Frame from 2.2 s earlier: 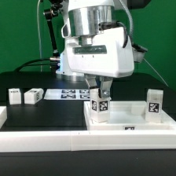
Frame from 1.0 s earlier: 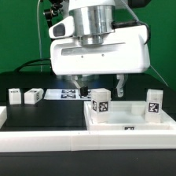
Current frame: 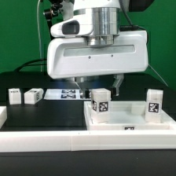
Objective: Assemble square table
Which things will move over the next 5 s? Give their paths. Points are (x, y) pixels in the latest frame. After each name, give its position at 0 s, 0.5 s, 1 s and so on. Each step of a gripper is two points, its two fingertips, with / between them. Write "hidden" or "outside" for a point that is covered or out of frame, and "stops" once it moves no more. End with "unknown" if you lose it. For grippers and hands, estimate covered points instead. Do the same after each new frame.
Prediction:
gripper: (87, 98)/(112, 95) (93, 97)/(106, 96) (93, 97)/(107, 97) (95, 96)/(106, 98) (98, 96)/(106, 98) (94, 95)/(112, 99) (89, 97)/(117, 98) (86, 98)/(118, 97) (85, 100)/(115, 96) (87, 100)/(111, 96) (93, 99)/(106, 97)

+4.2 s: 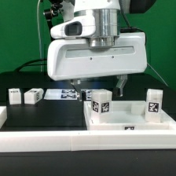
gripper: (85, 100)/(114, 96) (91, 99)/(108, 97) (93, 99)/(107, 97) (93, 98)/(107, 98) (95, 97)/(106, 99) (92, 97)/(113, 99) (87, 99)/(118, 99) (87, 100)/(119, 98) (86, 101)/(114, 97) (94, 100)/(106, 98) (93, 99)/(107, 98)

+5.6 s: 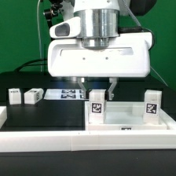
white tagged table leg: (97, 108) (91, 107) (91, 107) (91, 107) (91, 107) (91, 107) (91, 107) (91, 107) (91, 107) (91, 107) (97, 109)
white tagged table leg: (152, 108) (147, 110) (147, 110) (147, 110) (147, 110) (147, 110) (147, 110) (147, 110) (147, 110) (147, 110) (152, 109)
gripper: (91, 99)/(105, 99) (85, 98)/(98, 99) (83, 89)/(111, 91) (87, 88)/(115, 90) (100, 82)/(124, 84) (103, 82)/(122, 85) (111, 85)/(120, 89) (113, 87)/(119, 93) (114, 96)/(120, 103) (110, 102)/(116, 111) (110, 107)/(111, 108)

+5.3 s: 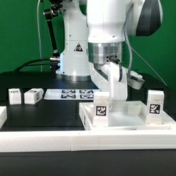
white square tabletop: (120, 121) (116, 119) (115, 119) (106, 116) (104, 113) (105, 111) (106, 107) (99, 107) (94, 106) (104, 109) (105, 109)
white tagged table leg: (101, 110) (101, 110) (102, 111) (108, 109) (120, 106) (130, 102) (132, 97) (130, 93) (124, 90) (135, 91) (135, 91)
white tagged table leg: (155, 108) (151, 105) (150, 105) (144, 100) (138, 95) (133, 90) (121, 86) (107, 84) (94, 83) (101, 84) (95, 85)
gripper: (105, 107)/(106, 108) (98, 106)/(99, 107) (97, 107)/(98, 107) (82, 106)/(84, 107) (76, 106)/(78, 107) (75, 106)/(77, 106) (73, 106)/(75, 106) (73, 109)/(75, 109) (70, 109)/(72, 109) (91, 115)/(92, 114) (88, 115)/(90, 115)

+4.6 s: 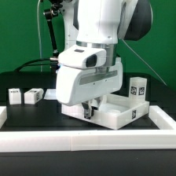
white square tabletop: (107, 109) (105, 110) (102, 111) (102, 113) (109, 116) (117, 118) (122, 120) (122, 120) (120, 119) (114, 117) (111, 116)
white tagged table leg: (137, 91) (134, 90) (133, 90) hidden hidden hidden hidden hidden (139, 94) stops
white tagged table leg: (102, 85) (92, 86) (78, 87) (74, 89) (82, 91) (89, 93) (94, 94) (94, 94) (94, 93) (95, 91) (95, 89)
gripper: (91, 115)/(92, 115) (88, 116)/(89, 115) (109, 119)/(109, 118) (110, 120)/(109, 119) (135, 126)/(134, 125) (134, 128)/(131, 123) (128, 111)/(122, 100) (88, 85)/(86, 77) (81, 87)/(86, 79) (49, 96)/(67, 89) (45, 94)/(69, 90)

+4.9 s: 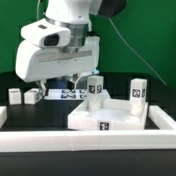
gripper: (46, 94)/(68, 89) (29, 91)/(54, 86) (27, 90)/(52, 85) (20, 88)/(45, 85) (19, 88)/(44, 85) (16, 87)/(40, 86) (22, 86)/(44, 86) (23, 87)/(45, 87) (23, 90)/(45, 91) (24, 91)/(45, 91) (28, 92)/(49, 93)

